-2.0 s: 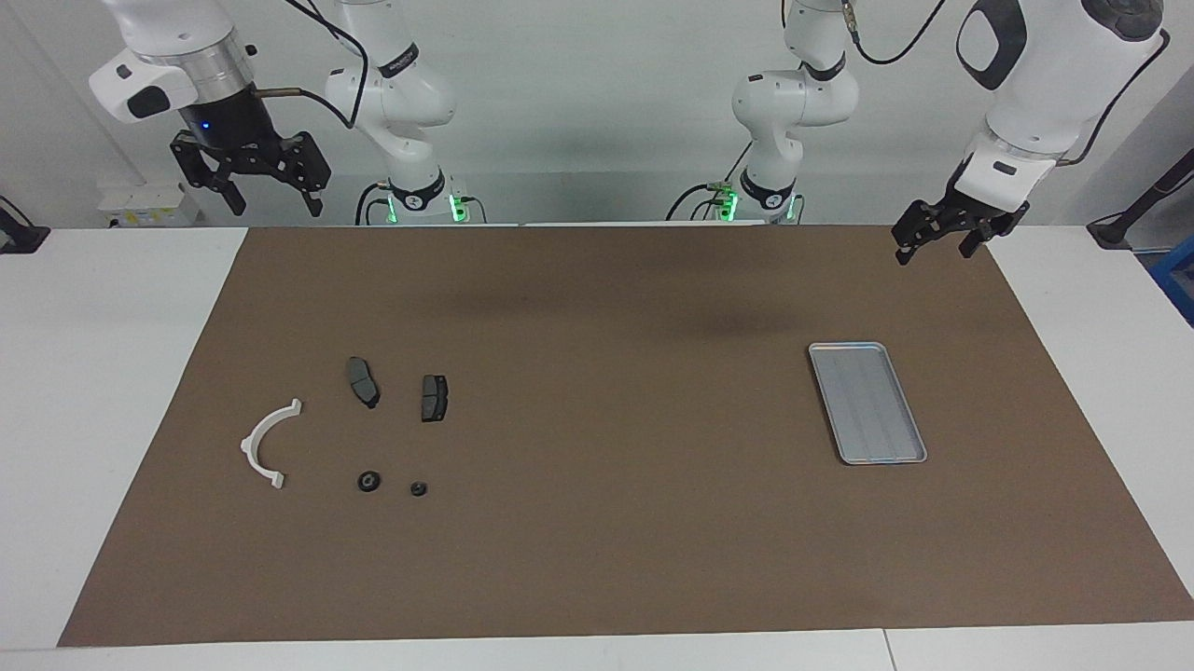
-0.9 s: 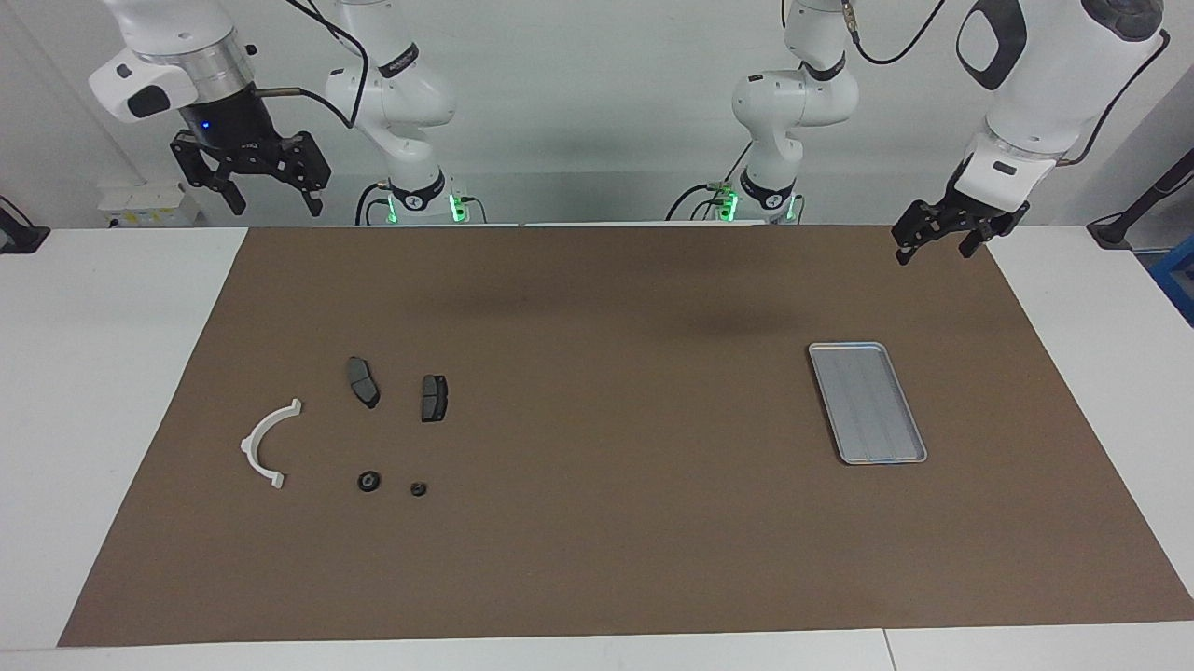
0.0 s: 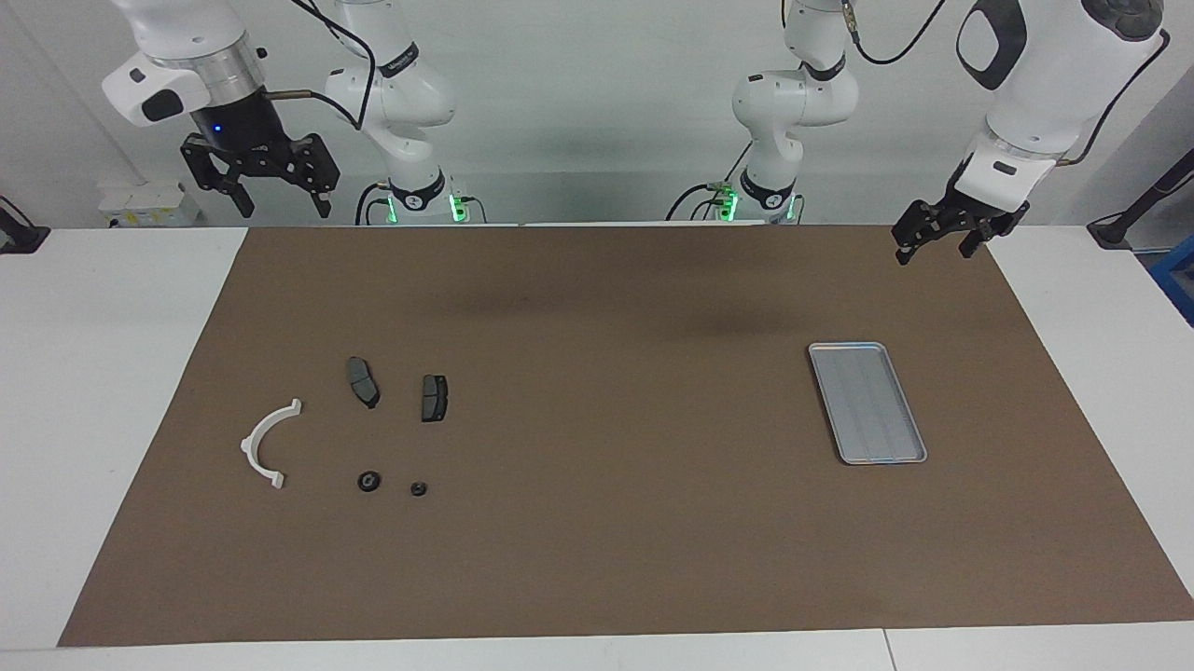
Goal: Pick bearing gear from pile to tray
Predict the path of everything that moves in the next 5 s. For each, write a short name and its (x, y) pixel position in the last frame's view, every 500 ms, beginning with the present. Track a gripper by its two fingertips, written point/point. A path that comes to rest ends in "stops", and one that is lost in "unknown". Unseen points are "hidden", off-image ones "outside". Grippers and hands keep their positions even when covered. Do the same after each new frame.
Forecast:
robot's right gripper: (251, 212)/(322, 213) (294, 280)/(361, 279) (339, 360)/(400, 361) (372, 420)/(429, 425) (385, 455)/(440, 463) (388, 469)/(442, 477) (392, 480)/(443, 487) (391, 481)/(438, 492) (395, 482)/(436, 492) (407, 486)/(422, 490) (408, 478)/(421, 482)

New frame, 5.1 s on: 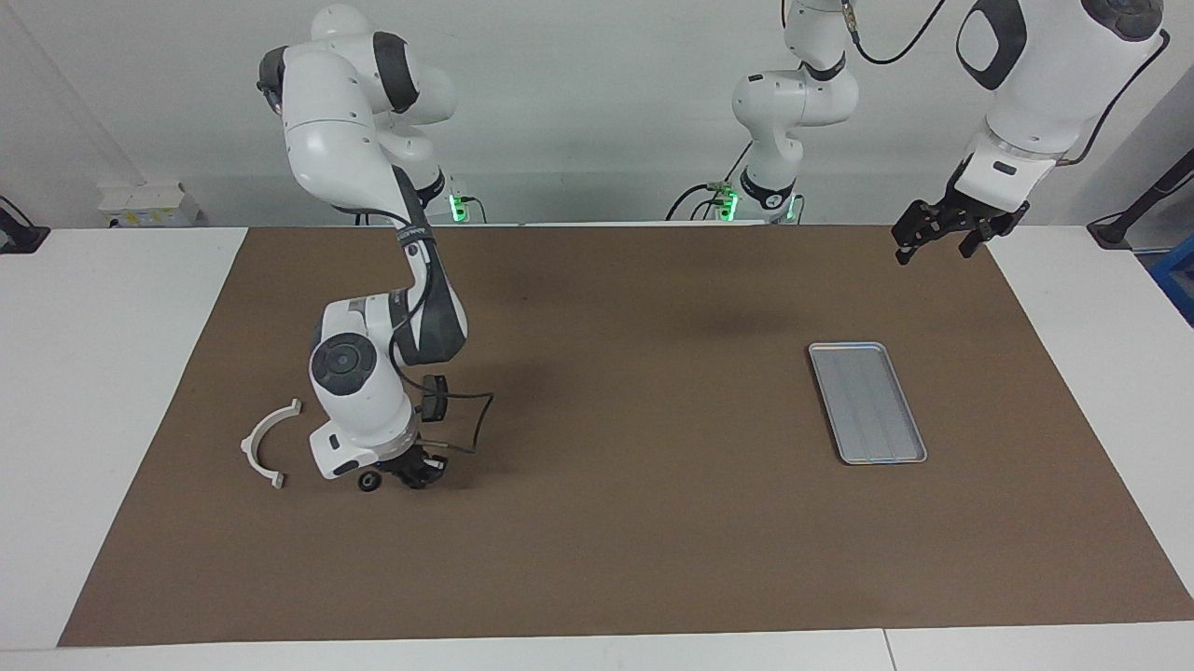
small black bearing gear: (418, 483) (475, 360) (616, 329) (664, 371) (662, 402) (654, 404) stops
robot's left gripper: (906, 259)/(964, 252) (906, 259)/(964, 252) (906, 259)/(964, 252) (906, 259)/(964, 252) (906, 259)/(964, 252) (906, 259)/(964, 252) (906, 259)/(964, 252) (839, 278)/(888, 263) (665, 381)/(706, 357) (631, 417)/(669, 392) (630, 420)/(667, 397)
robot's right gripper: (405, 468)/(418, 472) (459, 357)/(475, 361) (621, 315)/(635, 321) (659, 375)/(671, 381) (655, 404)/(666, 411) (633, 398)/(656, 413) (508, 384)/(563, 408) (334, 427)/(398, 434) (328, 460)/(384, 468) (338, 479)/(392, 486) (349, 478)/(401, 485)

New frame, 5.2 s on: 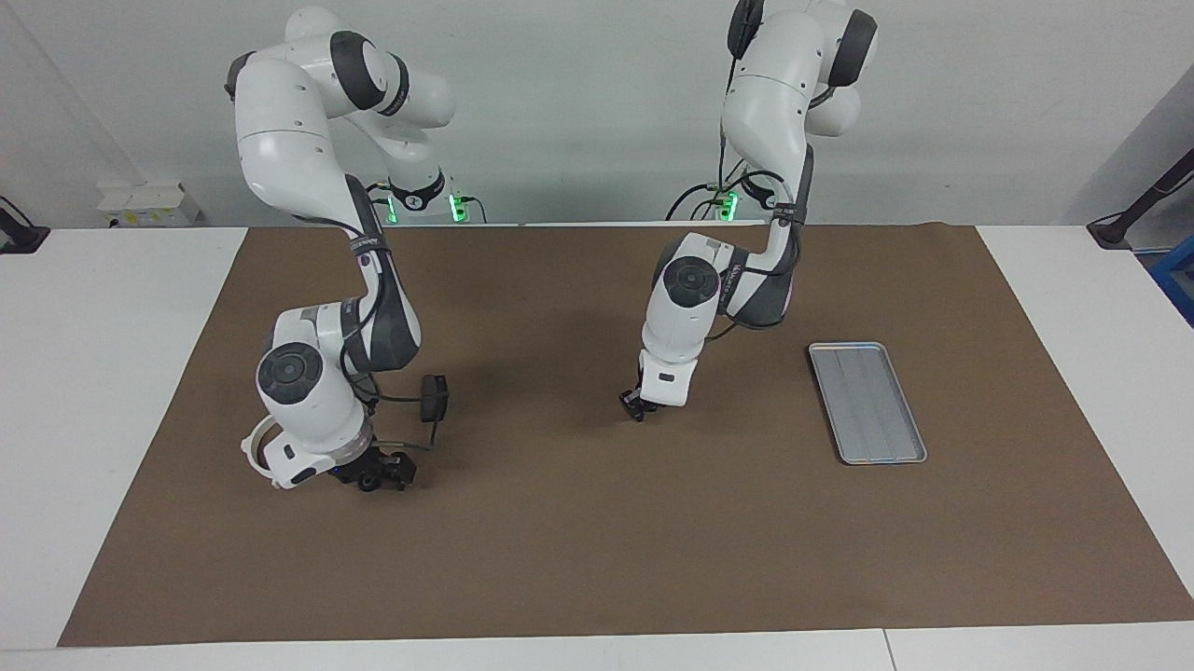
small black bearing gear: (651, 404) (647, 404) (694, 390) (857, 357) (856, 363) stops
large black bearing gear: (369, 481) (369, 481) (369, 481) (371, 432) (503, 368) (644, 363) (657, 393) stops
robot's left gripper: (636, 420)/(663, 403) (655, 409)/(665, 403) (773, 369)/(784, 364) (866, 362)/(878, 360) (852, 367)/(864, 365) (847, 370)/(858, 368) (837, 375)/(876, 368) (820, 379)/(862, 368) (772, 381)/(811, 366) (669, 400)/(708, 378) (643, 410)/(681, 387)
robot's right gripper: (347, 478)/(399, 485) (354, 482)/(383, 486) (356, 483)/(376, 486) (358, 412)/(382, 413) (546, 325)/(567, 333) (646, 365)/(662, 375) (645, 394)/(661, 403) (633, 390)/(663, 409) (569, 390)/(616, 419) (489, 399)/(541, 425) (396, 426)/(457, 434)

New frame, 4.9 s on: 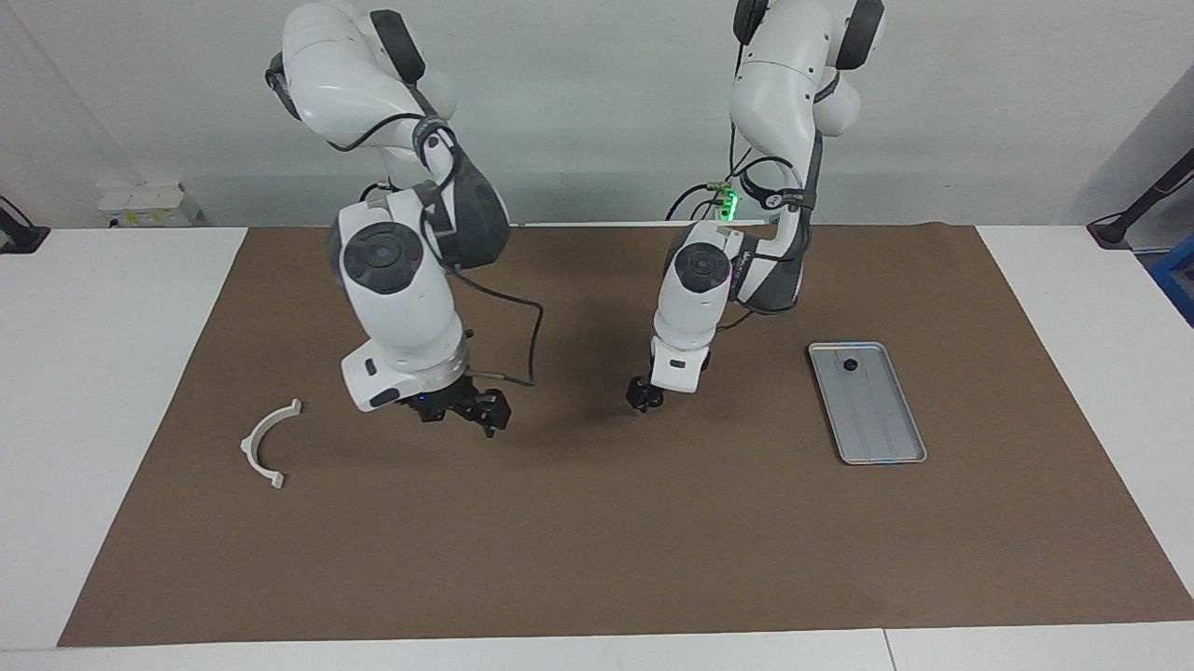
large black bearing gear: (653, 397) (653, 397) (649, 399) (665, 401) (859, 383) (869, 398) (864, 406) stops
robot's left gripper: (645, 411)/(683, 388) (642, 409)/(677, 388) (643, 409)/(669, 392) (695, 406)/(709, 397) (865, 387)/(881, 381) (865, 402)/(880, 398) (862, 412)/(877, 408) (857, 412)/(875, 407) (862, 387)/(905, 374) (891, 294)/(940, 282) (893, 281)/(942, 270)
robot's right gripper: (431, 416)/(489, 431) (307, 416)/(377, 409) (248, 316)/(325, 309) (267, 237)/(341, 234) (274, 224)/(345, 222) (282, 245)/(352, 243) stops

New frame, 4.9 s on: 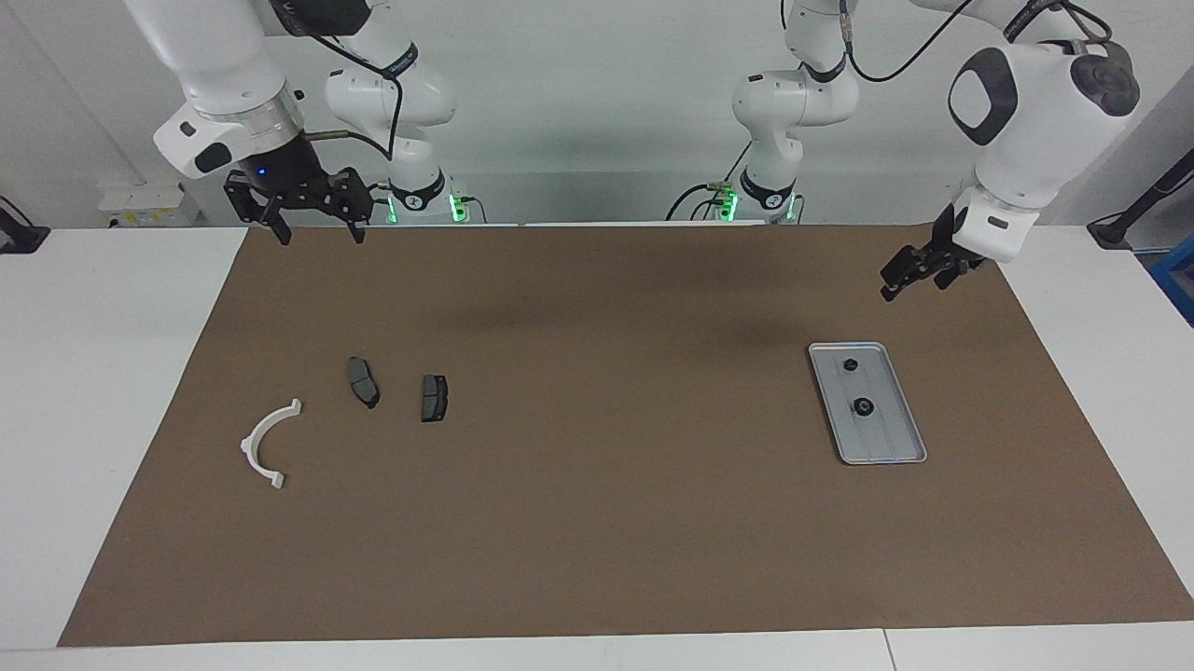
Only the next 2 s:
robot's left gripper: (892, 280)/(941, 269) (894, 279)/(945, 267) (903, 258)/(958, 246) stops

